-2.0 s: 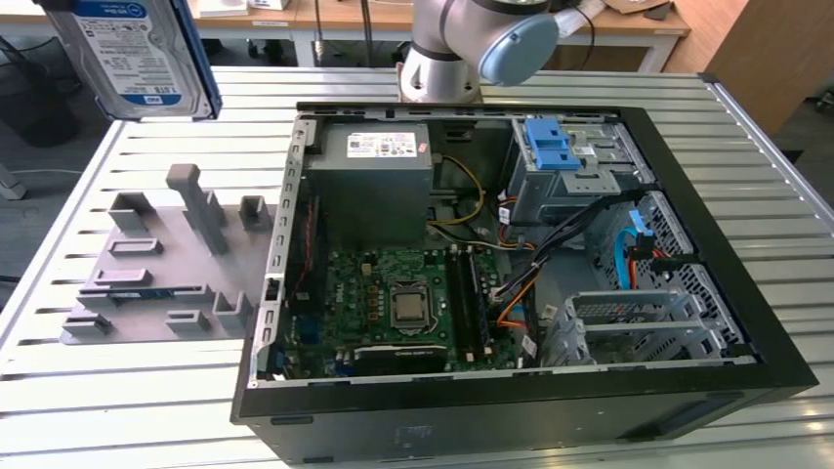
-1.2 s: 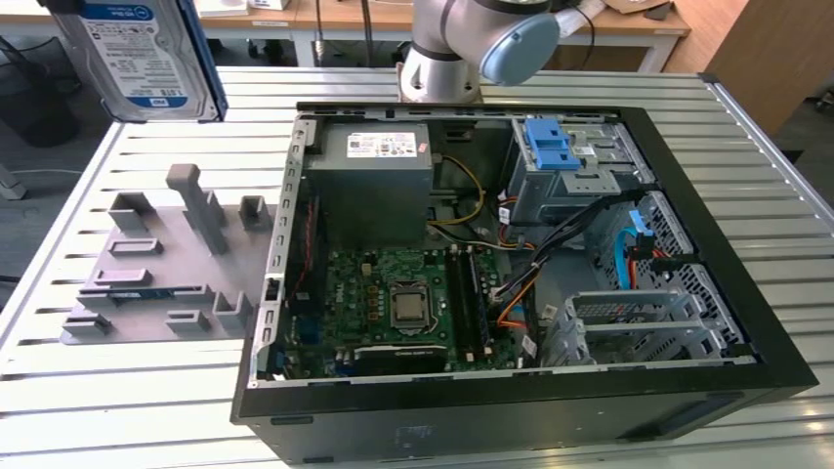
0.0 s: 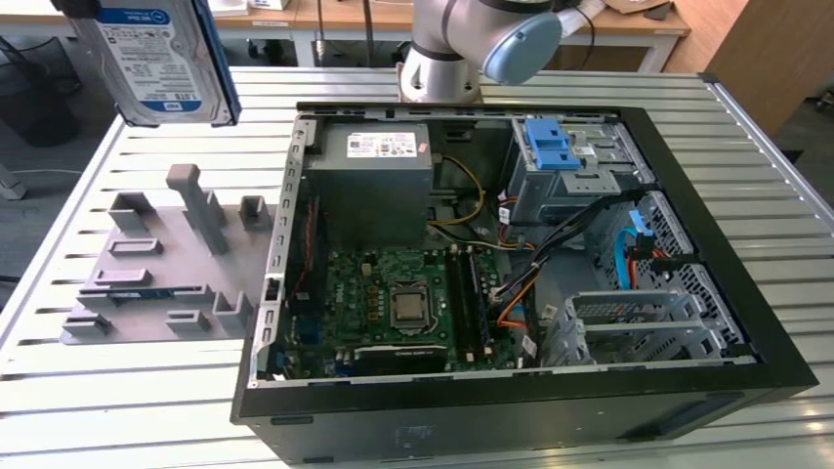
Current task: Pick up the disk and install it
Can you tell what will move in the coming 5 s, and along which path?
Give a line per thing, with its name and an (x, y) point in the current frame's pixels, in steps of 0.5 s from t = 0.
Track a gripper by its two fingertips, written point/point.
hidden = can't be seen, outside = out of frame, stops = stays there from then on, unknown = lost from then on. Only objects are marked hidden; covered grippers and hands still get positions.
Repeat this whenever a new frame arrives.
hard disk in blue caddy: (155, 43) (162, 45) (168, 47) (173, 48) (175, 48) (177, 47) (177, 47) (178, 47) (181, 48) stops
gripper: (103, 4)/(90, 19) (110, 6)/(97, 21) (117, 7)/(104, 23) (123, 9)/(111, 25) (128, 9)/(116, 25) (128, 9)/(116, 25) (127, 7)/(115, 23) (127, 7)/(115, 23) (130, 8)/(118, 24) (135, 9)/(123, 25) (136, 11)/(125, 27)

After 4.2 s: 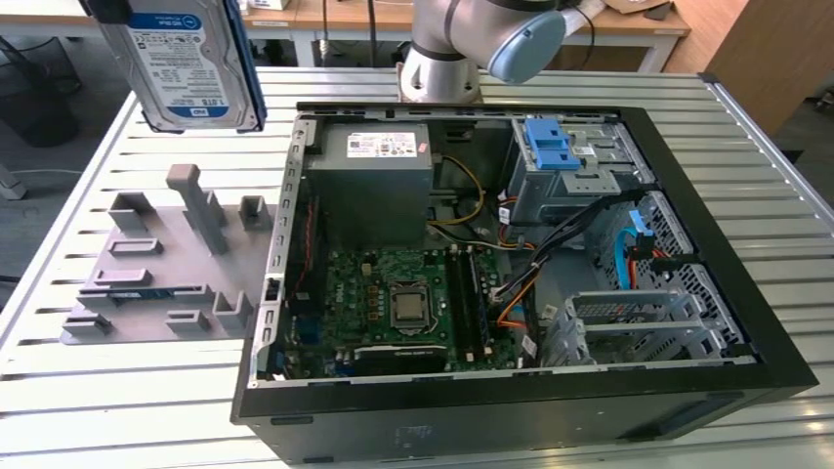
hard disk in blue caddy: (182, 48) (185, 50) (187, 52) (189, 54) (193, 56) (199, 58) (206, 60) (212, 61) (219, 63) (226, 64) (233, 66)
gripper: (133, 9)/(121, 24) (136, 10)/(124, 26) (137, 12)/(125, 28) (138, 14)/(126, 31) (142, 17)/(131, 33) (150, 19)/(138, 36) (157, 20)/(146, 37) (164, 21)/(154, 38) (172, 23)/(161, 40) (179, 24)/(169, 42) (186, 26)/(176, 43)

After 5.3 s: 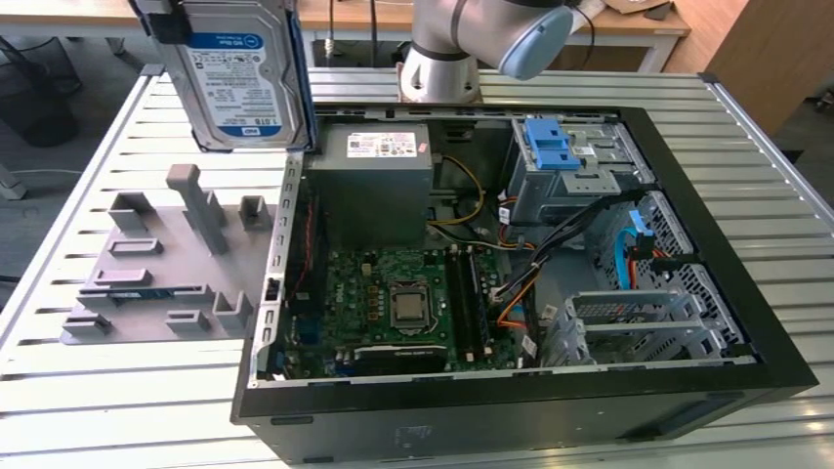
hard disk in blue caddy: (237, 66) (245, 68) (252, 69) (260, 71) (267, 72) (275, 74) (282, 76) (289, 77) (295, 78) stops
gripper: (190, 27)/(181, 44) (197, 28)/(188, 46) (205, 30)/(196, 47) (213, 31)/(204, 49) (220, 33)/(212, 51) (228, 35)/(221, 53) (237, 36)/(229, 55) (245, 38)/(238, 56) (251, 39)/(245, 58) stops

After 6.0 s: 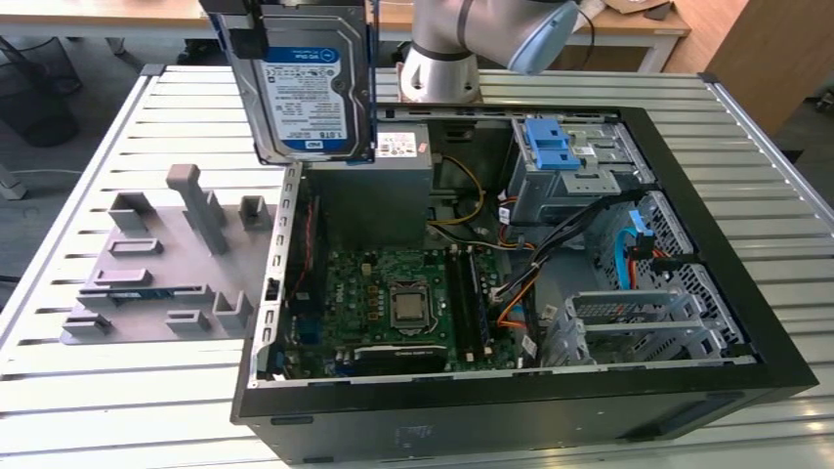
hard disk in blue caddy: (306, 78) (312, 78) (317, 78) (321, 78) (324, 78) (328, 78) (335, 78) (342, 78) (351, 78) (361, 78) (363, 78)
gripper: (262, 40)/(256, 58) (268, 40)/(263, 58) (273, 40)/(268, 58) (276, 40)/(272, 58) (280, 40)/(275, 58) (285, 40)/(280, 58) (291, 40)/(287, 58) (299, 40)/(296, 58) (308, 40)/(305, 59) (319, 41)/(316, 59) (321, 41)/(319, 59)

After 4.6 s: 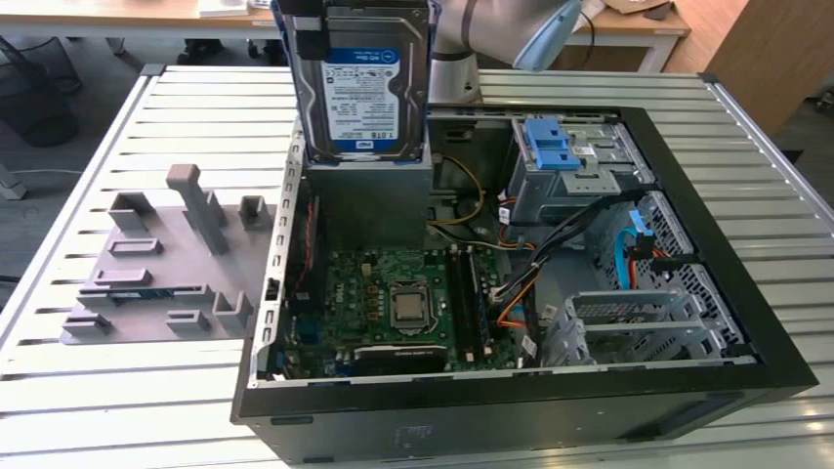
hard disk in blue caddy: (362, 78) (364, 78) (365, 81) (366, 85) (373, 86) (380, 87) (390, 89) (395, 89) (395, 89) (398, 89) (407, 91)
gripper: (320, 41)/(318, 59) (321, 41)/(319, 59) (322, 42)/(319, 60) (323, 46)/(321, 65) (330, 48)/(327, 67) (340, 49)/(338, 68) (352, 50)/(350, 69) (354, 50)/(352, 69) (354, 50)/(352, 69) (355, 50)/(353, 69) (363, 52)/(362, 71)

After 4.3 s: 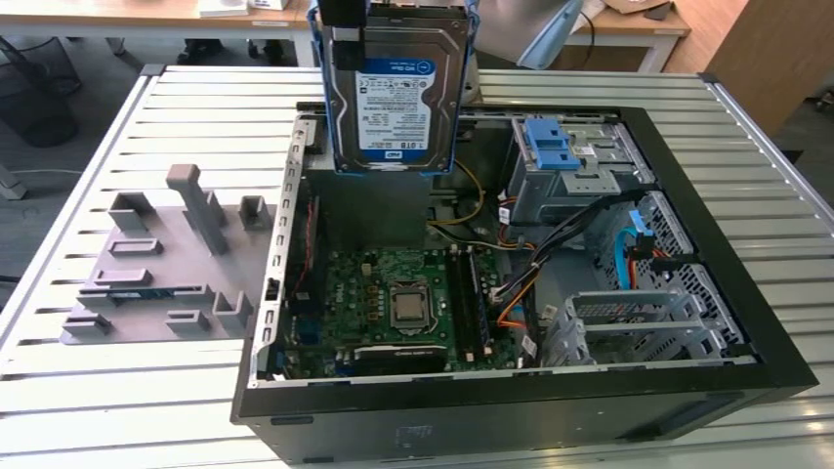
hard disk in blue caddy: (395, 89) (403, 90) (412, 92) (421, 94) (431, 98) (440, 101) (449, 104) (456, 106) (464, 107) stops
gripper: (354, 50)/(352, 69) (358, 51)/(357, 70) (370, 53)/(369, 72) (381, 56)/(381, 75) (391, 60)/(392, 80) (400, 63)/(401, 83) (407, 65)/(409, 86) (417, 67)/(419, 88) (426, 69)/(428, 89) stops

